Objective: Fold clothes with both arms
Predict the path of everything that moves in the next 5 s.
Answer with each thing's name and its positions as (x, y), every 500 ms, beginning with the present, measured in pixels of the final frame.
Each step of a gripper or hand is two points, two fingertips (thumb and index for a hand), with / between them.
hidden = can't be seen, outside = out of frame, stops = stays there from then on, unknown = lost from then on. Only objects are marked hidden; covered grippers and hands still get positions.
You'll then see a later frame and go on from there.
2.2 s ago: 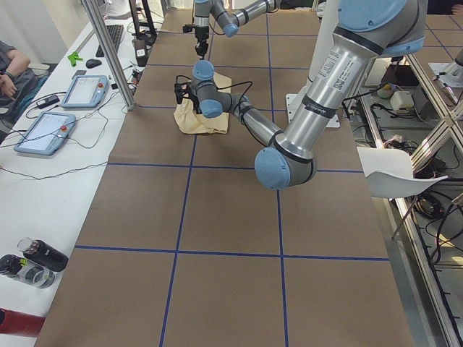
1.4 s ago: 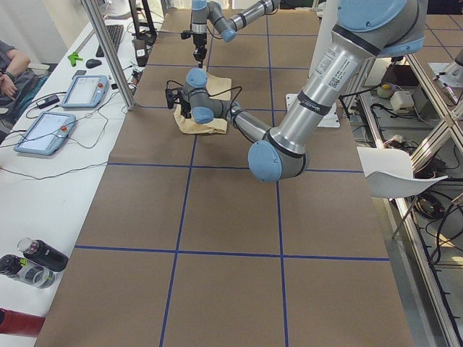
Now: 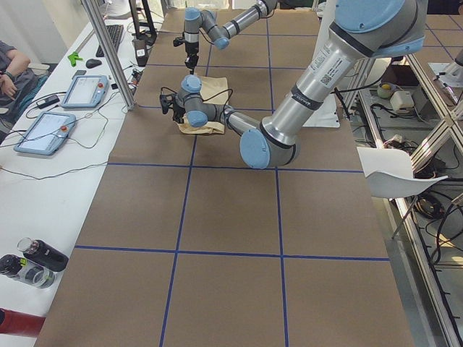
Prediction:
robot's left gripper: (175, 119)/(175, 119) (174, 122)/(174, 122) (174, 121)/(174, 121) (174, 121)/(174, 120) (176, 125)/(174, 114) (181, 123)/(178, 107) (186, 113)/(183, 97) stops
robot's right gripper: (192, 74)/(192, 74) (192, 74)/(192, 74) (191, 74)/(191, 74) (191, 76)/(191, 76) (188, 78)/(192, 75) (193, 74)/(199, 70) (215, 79)/(220, 75) (222, 85)/(227, 80) stops

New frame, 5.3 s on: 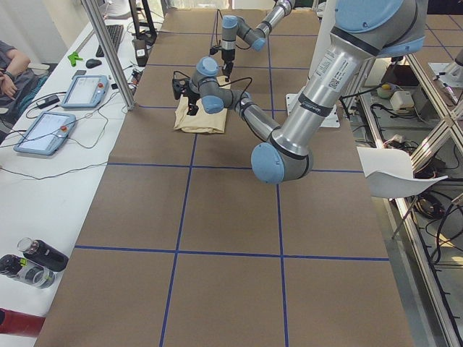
pale yellow shirt: (203, 106) (212, 105) (226, 106) (235, 108) stops
person's hand: (7, 93)/(14, 98) (7, 93)/(14, 98) (7, 93)/(14, 98) (7, 93)/(14, 98) (7, 93)/(14, 98) (6, 91)/(12, 96) (4, 84)/(7, 90) (3, 77)/(2, 84) stops
robot's left gripper: (188, 114)/(185, 97) (189, 116)/(185, 100) (189, 118)/(186, 101) (190, 117)/(187, 101) (193, 115)/(190, 99) (212, 116)/(208, 100) (221, 126)/(216, 111) (221, 135)/(216, 120) (221, 137)/(216, 123) (221, 136)/(216, 124) (219, 132)/(218, 128)
robot's right gripper: (228, 82)/(228, 81) (243, 86)/(243, 86) (265, 94)/(265, 93) (275, 99)/(277, 96) (263, 93)/(268, 89) (234, 77)/(241, 75) (220, 68)/(228, 66) stops

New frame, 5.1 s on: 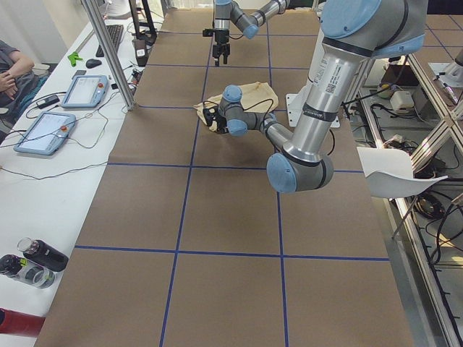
pale yellow shirt: (236, 107) (233, 107) (229, 108) (223, 109) (218, 112) stops
robot's left gripper: (218, 131)/(218, 129) (216, 125)/(215, 125) (201, 122)/(201, 121) (184, 121)/(184, 120) (180, 123)/(179, 117) (186, 128)/(184, 112) (197, 130)/(196, 113) (199, 132)/(199, 115) stops
robot's right gripper: (218, 66)/(225, 64) (217, 66)/(225, 64) (217, 64)/(224, 63) (216, 64)/(224, 62) (217, 69)/(224, 67) (224, 81)/(227, 77) (234, 93)/(231, 85) (240, 99)/(237, 88) (243, 101)/(238, 90) stops

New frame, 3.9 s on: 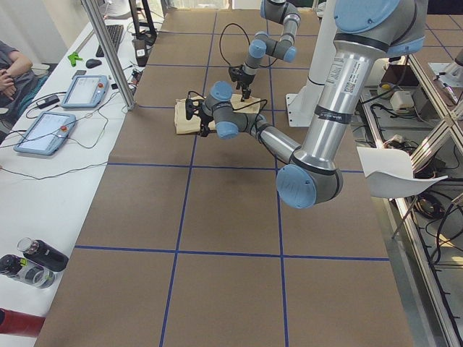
robot's right gripper: (242, 101)/(238, 90) (244, 101)/(239, 90) (246, 102)/(241, 91) (243, 99)/(239, 87) (239, 90)/(235, 79) (236, 85)/(231, 74) (228, 95)/(223, 86) (228, 98)/(224, 91) (231, 102)/(227, 95) (231, 102)/(229, 98) (230, 100)/(230, 100)

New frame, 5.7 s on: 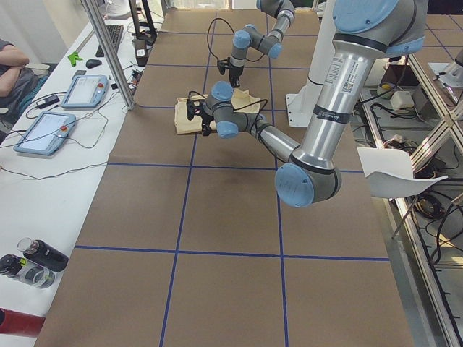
robot's left gripper: (202, 133)/(200, 116) (202, 133)/(200, 116) (202, 133)/(200, 116) (202, 134)/(200, 117) (201, 134)/(200, 117) (201, 134)/(200, 117) (201, 133)/(200, 116) (201, 133)/(200, 116) (201, 134)/(199, 117) (202, 133)/(200, 116) (214, 121)/(211, 104)
robot's right gripper: (232, 90)/(232, 90) (235, 85)/(234, 82) (232, 86)/(229, 77) (213, 94)/(211, 84) (206, 96)/(203, 85) (205, 97)/(203, 86) (206, 98)/(203, 87) (205, 96)/(202, 85) (203, 92)/(199, 81) (201, 88)/(198, 78) (210, 82)/(208, 74)

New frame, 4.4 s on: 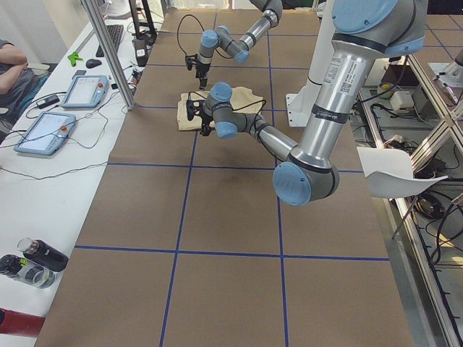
robot's left gripper: (202, 133)/(200, 116) (211, 124)/(208, 107) (237, 114)/(230, 98) (248, 119)/(240, 105) (256, 123)/(248, 109) (260, 123)/(252, 110) (259, 124)/(251, 111) (258, 123)/(251, 112) (255, 121)/(251, 115) (252, 117)/(252, 116) (252, 117)/(252, 116)
robot's right gripper: (201, 89)/(198, 78) (208, 83)/(206, 75) (221, 77)/(222, 72) (224, 77)/(226, 72) (224, 77)/(226, 72) (224, 77)/(226, 72) (224, 77)/(226, 72) (224, 77)/(226, 72) (224, 77)/(226, 72) (231, 84)/(234, 78) (239, 92)/(245, 86)

